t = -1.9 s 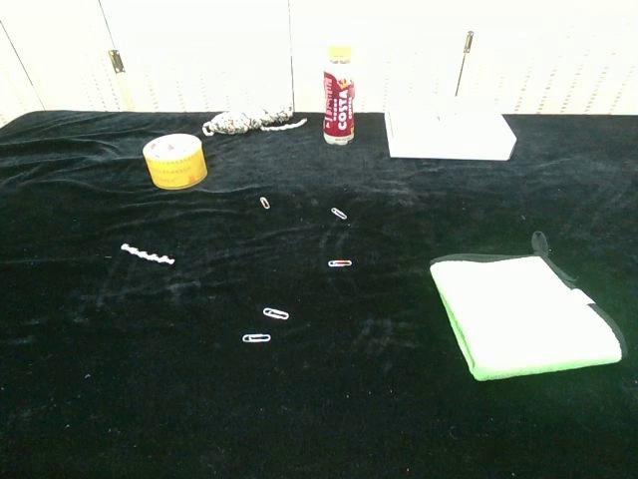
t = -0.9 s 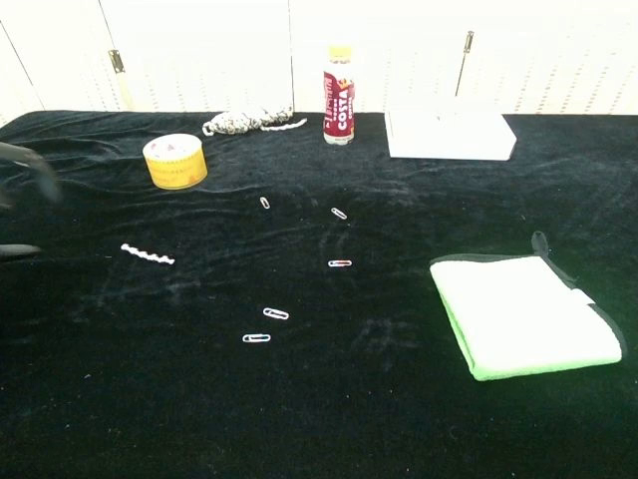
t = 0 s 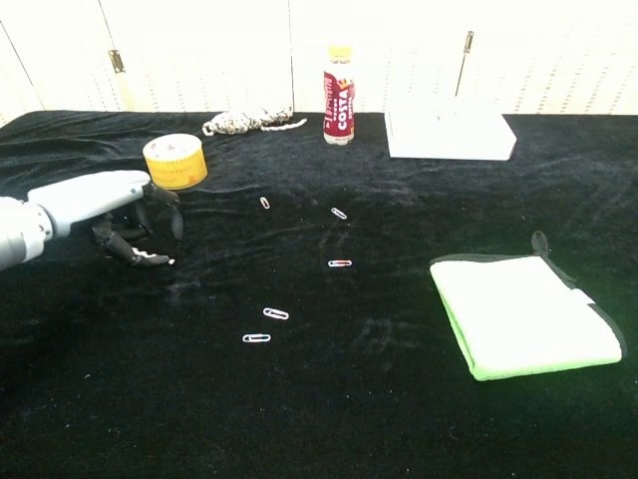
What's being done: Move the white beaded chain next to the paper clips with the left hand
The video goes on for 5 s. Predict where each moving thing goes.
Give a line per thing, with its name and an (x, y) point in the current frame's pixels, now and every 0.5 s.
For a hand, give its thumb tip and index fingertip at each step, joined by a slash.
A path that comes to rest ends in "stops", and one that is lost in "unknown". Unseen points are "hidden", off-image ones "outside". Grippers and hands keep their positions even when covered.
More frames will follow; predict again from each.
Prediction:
white beaded chain: (148, 254) (148, 254) (148, 254) (149, 255) (147, 255) (138, 241) (153, 203) (190, 170) (240, 163) (277, 182) (288, 188)
left robot hand: (168, 259)/(178, 238) (169, 265)/(175, 252) (167, 264)/(170, 256) (163, 263)/(166, 255) (161, 261)/(159, 253) (154, 244)/(151, 237) (168, 202)/(166, 193) (204, 164)/(202, 156) (255, 157)/(251, 149) (291, 177)/(288, 170) (303, 183)/(299, 176)

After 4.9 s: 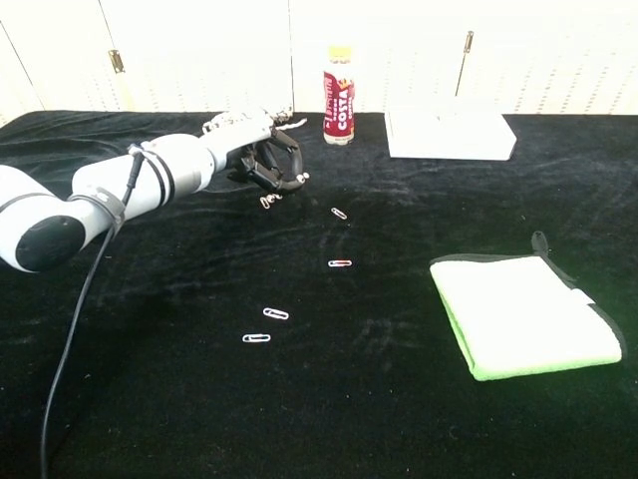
white beaded chain: (287, 188) (292, 191) (295, 194) (284, 191) (278, 181) (291, 199) (284, 220) (265, 235) (265, 264) (292, 301) (277, 277)
small yellow paper clip: (265, 203) (265, 203) (265, 203) (264, 202) (263, 191) (275, 208) (266, 228) (244, 241) (247, 269) (273, 305) (258, 281)
white paper clip: (276, 313) (276, 313) (276, 313) (276, 313) (276, 313) (276, 313) (276, 313) (276, 313) (276, 313) (276, 311) (260, 286)
left robot hand: (302, 183)/(298, 176) (306, 186)/(303, 180) (309, 189)/(305, 182) (298, 186)/(295, 178) (292, 177)/(288, 169) (305, 194)/(301, 185) (298, 217)/(294, 207) (279, 235)/(274, 225) (280, 262)/(275, 252) (308, 300)/(303, 288) (292, 277)/(287, 266)

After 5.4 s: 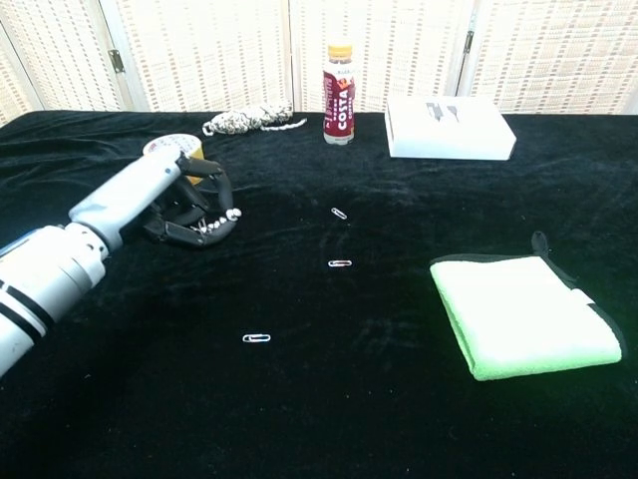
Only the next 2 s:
white beaded chain: (218, 223) (246, 277) (252, 283) stops
small yellow paper clip: (202, 226) (211, 273) (218, 278) stops
white paper clip: (201, 233) (207, 275) (215, 280) stops
left robot hand: (233, 222)/(228, 212) (223, 251)/(221, 169) (170, 213)/(178, 91) outside outside

